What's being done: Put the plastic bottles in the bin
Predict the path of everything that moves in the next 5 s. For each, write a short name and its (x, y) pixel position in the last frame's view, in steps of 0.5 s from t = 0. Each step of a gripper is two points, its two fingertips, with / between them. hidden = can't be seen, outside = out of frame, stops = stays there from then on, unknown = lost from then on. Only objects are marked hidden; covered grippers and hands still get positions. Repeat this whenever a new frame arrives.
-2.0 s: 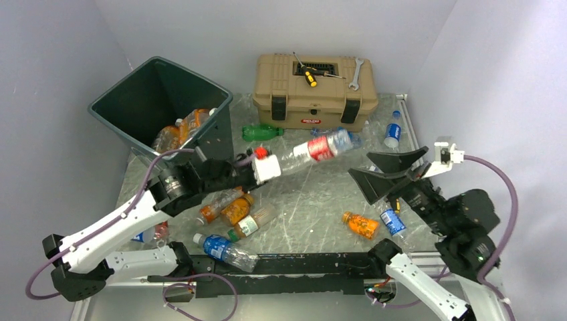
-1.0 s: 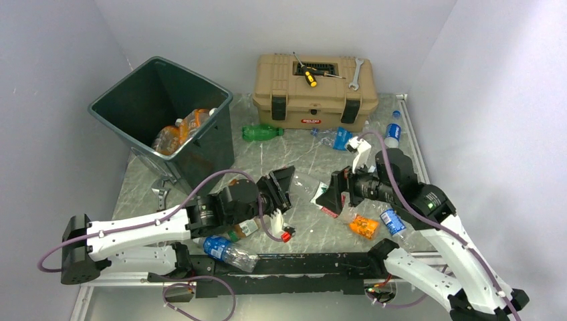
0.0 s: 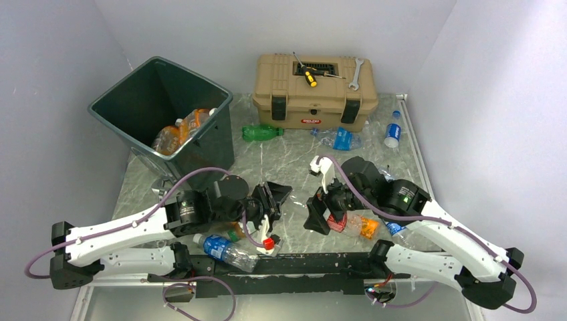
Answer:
clear bottle with red label and red cap: (326, 215) (326, 215) (333, 191) (329, 176) (327, 172) (322, 173) (316, 174) (250, 123) (183, 75) (187, 96) (193, 112)
robot's left gripper: (291, 191)/(287, 198) (291, 192)/(286, 198) (294, 160)/(295, 189) (287, 126)/(309, 149) (317, 136)/(327, 146) (323, 140)/(329, 148) (325, 143)/(328, 148) (269, 86)/(278, 94) (159, 14)/(174, 16) (180, 62)/(189, 62) (195, 90)/(203, 91)
robot's right gripper: (305, 224)/(318, 203) (308, 222)/(315, 209) (316, 199)/(326, 188) (313, 183)/(321, 174) (312, 179)/(320, 170) (304, 181)/(311, 172) (301, 184)/(311, 170) (325, 187)/(340, 167) (321, 192)/(338, 177) (314, 194)/(331, 181) (313, 194)/(329, 182)

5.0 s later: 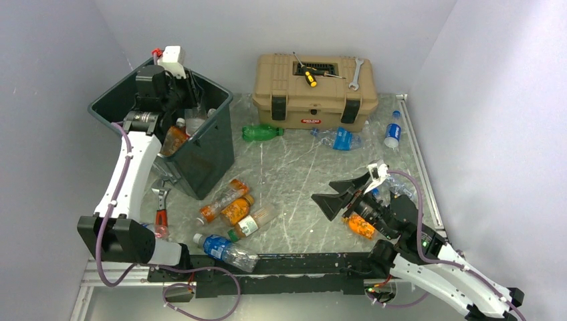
clear bottle with red label and red cap: (193, 114) (183, 126) (172, 129) (192, 120) (191, 127) hidden hidden hidden hidden hidden hidden
brown bottle with green cap: (252, 223) (252, 223) (252, 223) (252, 223) (252, 223) (252, 223) (252, 223) (252, 223) (250, 223) (255, 222) (267, 213)
robot's left gripper: (194, 90)/(203, 91) (184, 106)/(192, 106) (159, 96)/(169, 94) (192, 94)/(201, 94) (173, 94)/(202, 93) (216, 98)/(241, 115) (204, 123)/(230, 145) (194, 127)/(222, 149) stops
robot's right gripper: (312, 194)/(329, 182) (310, 194)/(327, 183) (310, 194)/(328, 183) (309, 194)/(326, 183) (306, 194)/(324, 184) (288, 212)/(307, 200) (266, 225)/(281, 203) (256, 222)/(263, 197) (256, 230)/(259, 206) (254, 230)/(257, 208) (273, 231)/(277, 217)

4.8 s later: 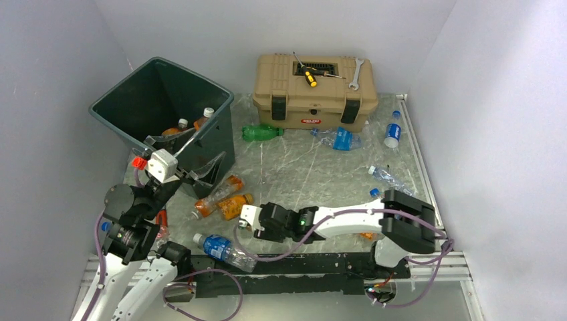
brown bottle with green cap: (260, 222) (282, 193) (301, 169) (301, 169) (301, 169) (300, 169) (236, 100) hidden hidden hidden (176, 126)
robot's left gripper: (196, 128)/(224, 150) (210, 117)/(234, 133) (267, 122)/(278, 130) (298, 143)/(311, 160) (308, 152)/(313, 158) (307, 154)/(313, 162) (240, 76)/(255, 86) (150, 56)/(165, 56) (126, 103)/(139, 99) (136, 114)/(147, 108) (164, 104)/(175, 100)
robot's right gripper: (270, 231)/(273, 217) (278, 201)/(290, 191) (293, 186)/(303, 178) (292, 186)/(301, 178) (293, 187)/(302, 179) (283, 194)/(300, 177) (306, 195)/(324, 175) (300, 203)/(319, 186) (297, 207)/(316, 190) stops

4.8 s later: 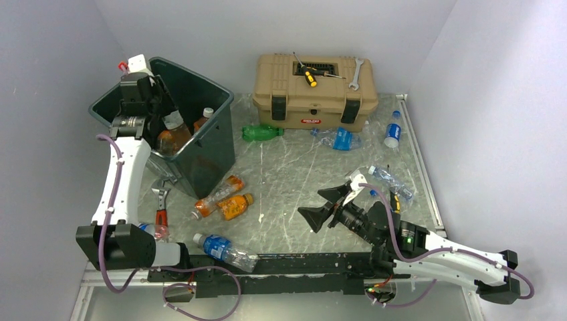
brown bottle with green cap: (175, 125) (179, 129) (189, 136) stops
clear bottle with blue label and white cap: (226, 252) (226, 252) (226, 252) (226, 252) (226, 252) (226, 252) (226, 252) (226, 252) (225, 252) (235, 246) (267, 222)
robot's left gripper: (160, 103)/(171, 99) (157, 101)/(181, 94) (175, 75)/(205, 79) (270, 115)/(292, 140) (247, 120)/(269, 147) (242, 130)/(264, 155) (239, 130)/(262, 154) (231, 127)/(257, 149) stops
robot's right gripper: (298, 207)/(317, 191) (299, 207)/(318, 191) (297, 205)/(318, 190) (297, 199)/(322, 190) (299, 196)/(324, 190) (276, 225)/(295, 209) (256, 238)/(272, 218) (235, 258)/(246, 233) (234, 265)/(244, 239) (242, 260)/(249, 244) (271, 244)/(282, 230)

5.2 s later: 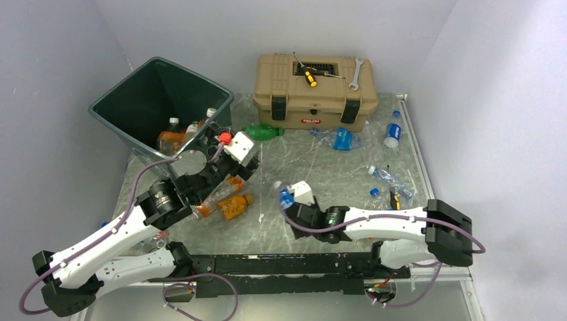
clear bottle with blue label and white cap: (290, 205) (295, 200) (293, 198) (292, 188) (308, 170) (311, 168) (308, 170) (301, 161) (227, 106) (163, 75) (154, 100)
robot's left gripper: (233, 128)/(258, 150) (233, 128)/(259, 150) (236, 129)/(261, 151) (237, 130)/(262, 152) (254, 119)/(281, 138) (303, 137)/(320, 157) (316, 143)/(324, 155) (321, 148)/(325, 154) (246, 76)/(256, 83) (143, 26)/(156, 26) (116, 79)/(126, 76)
robot's right gripper: (294, 226)/(308, 219) (295, 222)/(314, 217) (292, 225)/(312, 218) (293, 217)/(306, 211) (296, 196)/(306, 188) (297, 194)/(304, 183) (293, 199)/(300, 187) (290, 202)/(302, 183) (299, 196)/(314, 177) (297, 200)/(313, 182) (297, 206)/(313, 188)

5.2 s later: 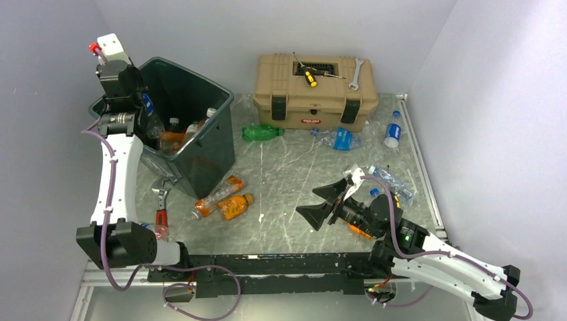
clear bottle with blue label and white cap: (149, 112) (162, 121) (170, 123) stops
short orange bottle: (235, 207) (235, 207) (235, 207) (235, 207) (235, 207) (235, 207) (236, 206) (249, 203) (282, 201) stops
long clear bottle with orange label: (218, 197) (218, 197) (218, 197) (218, 197) (218, 197) (218, 197) (218, 197) (222, 200) (228, 207) stops
robot's left gripper: (120, 80)/(130, 76) (142, 98)/(151, 94) (128, 83)/(158, 71) (214, 85)/(240, 99) (217, 116)/(240, 139) (206, 120)/(232, 143) (203, 118)/(230, 140) (206, 118)/(233, 140) (207, 118)/(233, 140) stops
robot's right gripper: (296, 207)/(312, 190) (298, 206)/(314, 189) (298, 205)/(315, 189) (287, 190)/(311, 180) (258, 211)/(277, 195) (228, 207)/(246, 189) (220, 212)/(239, 192) (245, 208)/(262, 192) (272, 212)/(292, 194) (279, 186)/(303, 192) (280, 197)/(298, 213)

